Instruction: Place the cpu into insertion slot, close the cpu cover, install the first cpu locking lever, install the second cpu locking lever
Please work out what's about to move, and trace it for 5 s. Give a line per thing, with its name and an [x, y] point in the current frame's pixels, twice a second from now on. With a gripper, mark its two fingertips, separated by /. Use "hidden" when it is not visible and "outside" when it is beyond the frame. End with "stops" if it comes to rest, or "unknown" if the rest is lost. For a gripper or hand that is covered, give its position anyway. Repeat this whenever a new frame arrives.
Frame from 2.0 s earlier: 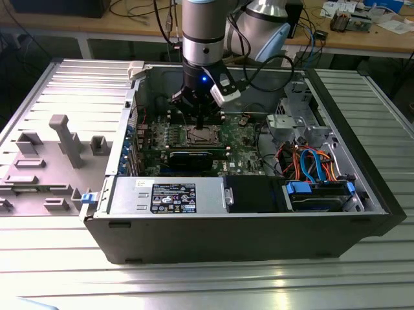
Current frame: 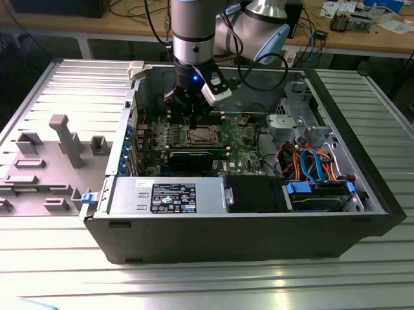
gripper: [194, 127]/[193, 127] [193, 125]/[193, 125] [193, 123]/[193, 123] [191, 122]/[191, 122] [188, 121]/[188, 121] [184, 120]/[184, 120] [179, 119]/[179, 119] [177, 117]/[177, 117] [176, 115]/[176, 115] [175, 113]/[175, 113] [175, 112]/[175, 112]

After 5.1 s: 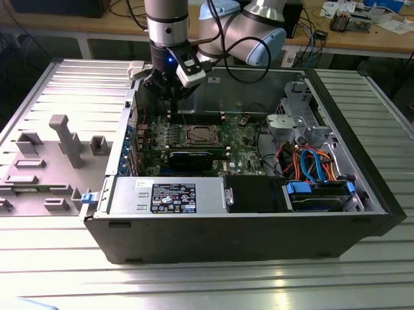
first metal CPU locking lever: [184, 119] [184, 119] [184, 118] [186, 118] [187, 118] [190, 118] [194, 118] [197, 119] stops
gripper: [175, 111]/[175, 111] [175, 109]/[175, 109] [178, 109]/[178, 109] [182, 109]/[181, 109] [184, 109]/[184, 109] [186, 109]/[185, 109] [187, 109]/[187, 110] [188, 112]/[188, 112] [188, 113]/[188, 113] [188, 114]/[188, 114] [190, 116]/[190, 116]

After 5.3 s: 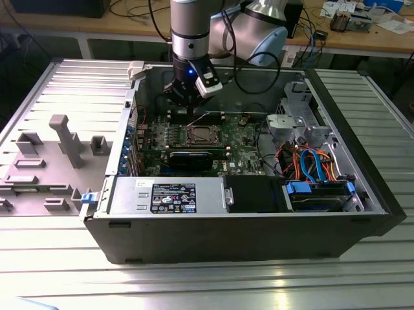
gripper: [191, 118]/[190, 118] [191, 120]/[190, 120] [191, 121]/[190, 121] [191, 122]/[191, 122] [195, 123]/[195, 123] [199, 124]/[199, 124] [203, 124]/[202, 124] [206, 125]/[206, 125] [206, 122]/[206, 122] [206, 120]/[206, 120] [207, 124]/[206, 124]

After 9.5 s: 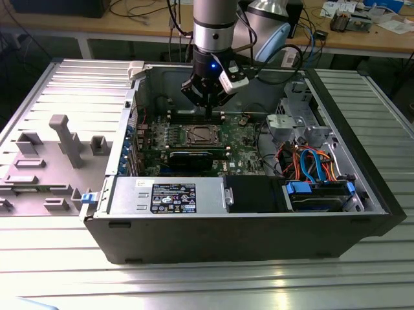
gripper: [208, 119]/[208, 119] [208, 122]/[208, 122] [208, 126]/[208, 126] [209, 131]/[208, 131] [209, 135]/[209, 135] [210, 138]/[209, 138] [209, 139]/[209, 139] [208, 140]/[208, 140] [203, 141]/[203, 141] [199, 142]/[199, 142] [196, 143]/[196, 143]

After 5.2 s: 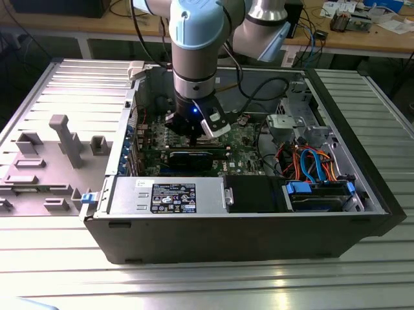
gripper: [194, 143]/[194, 143] [191, 143]/[191, 143] [189, 142]/[188, 142] [187, 143]/[186, 143] [186, 142]/[186, 142] [186, 141]/[186, 141] [186, 142]/[186, 142] [186, 140]/[186, 140] [186, 138]/[186, 138] [186, 132]/[186, 132] [186, 123]/[186, 123]

